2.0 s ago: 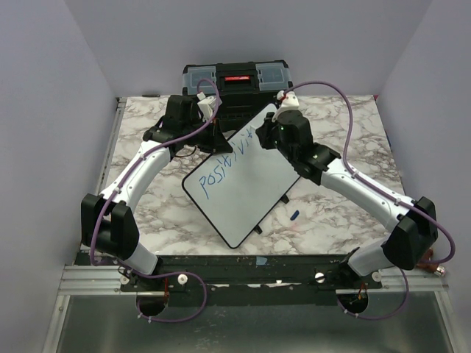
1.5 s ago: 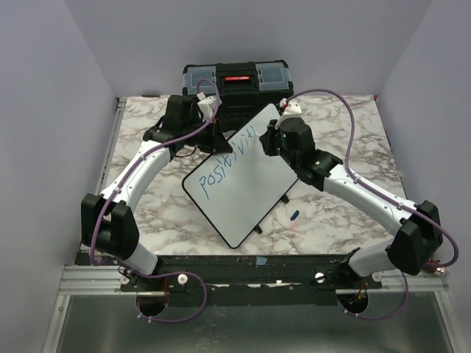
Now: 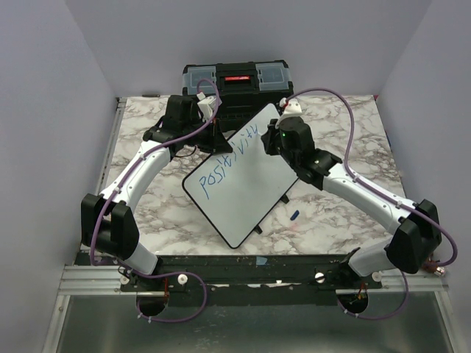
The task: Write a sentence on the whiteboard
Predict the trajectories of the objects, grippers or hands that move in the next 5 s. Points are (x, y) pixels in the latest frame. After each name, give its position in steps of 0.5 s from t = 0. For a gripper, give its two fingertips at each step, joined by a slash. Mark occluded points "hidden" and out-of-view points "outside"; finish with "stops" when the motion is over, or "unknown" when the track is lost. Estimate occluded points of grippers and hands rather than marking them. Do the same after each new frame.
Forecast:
white marker with blue ink: (267, 140) (268, 149) (263, 148) (269, 146) (267, 157) (255, 176) (242, 197) (236, 203) (227, 206) (226, 202) (233, 208)
robot's right gripper: (263, 137)/(264, 137) (263, 147)/(264, 146) (260, 145)/(262, 145) (267, 139)/(269, 138) (263, 155)/(265, 154) (257, 168)/(258, 168) (240, 193)/(241, 192) (233, 205)/(234, 203) (224, 203)/(225, 202) (223, 199)/(225, 198) (229, 206)/(231, 205)

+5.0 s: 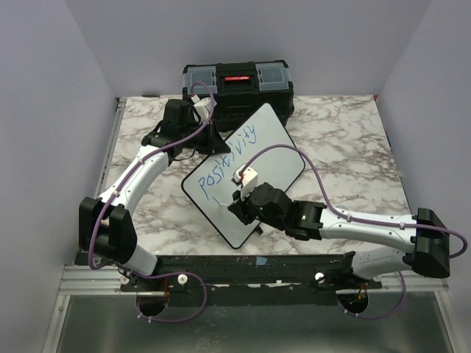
white marker with blue ink: (233, 208) (234, 210) (234, 210) (232, 206) (231, 205) (233, 203) (235, 209) (233, 207) (234, 189) (237, 198) (235, 199)
robot's right gripper: (229, 206)/(231, 205) (232, 209)/(233, 208) (231, 207)/(232, 206) (228, 204)/(230, 203) (229, 201)/(231, 200) (231, 199)/(232, 198) (232, 207)/(233, 205) (230, 207)/(231, 206) (232, 184)/(234, 183) (235, 196)/(236, 195) (233, 199)/(234, 198)

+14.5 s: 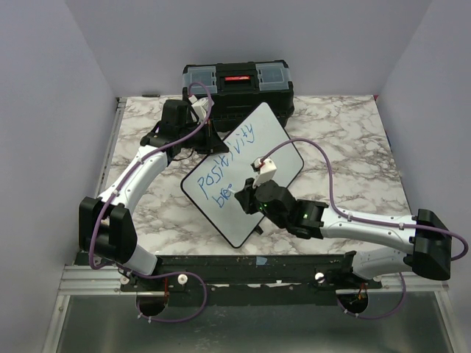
white marker with blue ink: (239, 196) (243, 191) (247, 186) (247, 184) (246, 185) (244, 189) (246, 191) (246, 188) (242, 178) (244, 181) (246, 186)
robot's right gripper: (236, 194)/(238, 194) (242, 194)/(244, 193) (245, 184)/(247, 183) (247, 181)/(249, 180) (243, 182)/(244, 181) (242, 187)/(243, 186) (244, 188)/(246, 187) (245, 185)/(247, 184) (238, 174)/(240, 173) (240, 177)/(241, 176) (243, 184)/(245, 184)

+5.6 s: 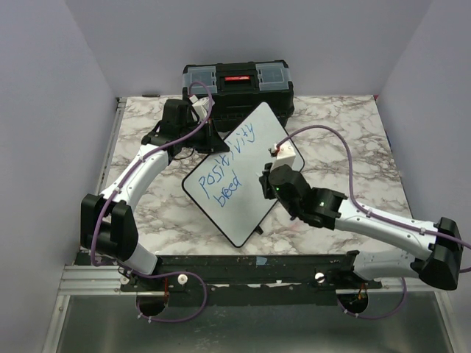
white marker with blue ink: (263, 182) (277, 162) (277, 176) (272, 182) (269, 182) (265, 182) (261, 173) (258, 170) (255, 170) (255, 173) (255, 176)
robot's right gripper: (262, 177)/(264, 177) (276, 158)/(278, 158) (275, 172)/(277, 171) (270, 179)/(271, 179) (266, 179)/(268, 178) (262, 180)/(263, 180) (258, 170)/(259, 169) (255, 167)/(256, 167) (252, 168)/(253, 167) (251, 172)/(252, 171) (254, 173)/(256, 172)

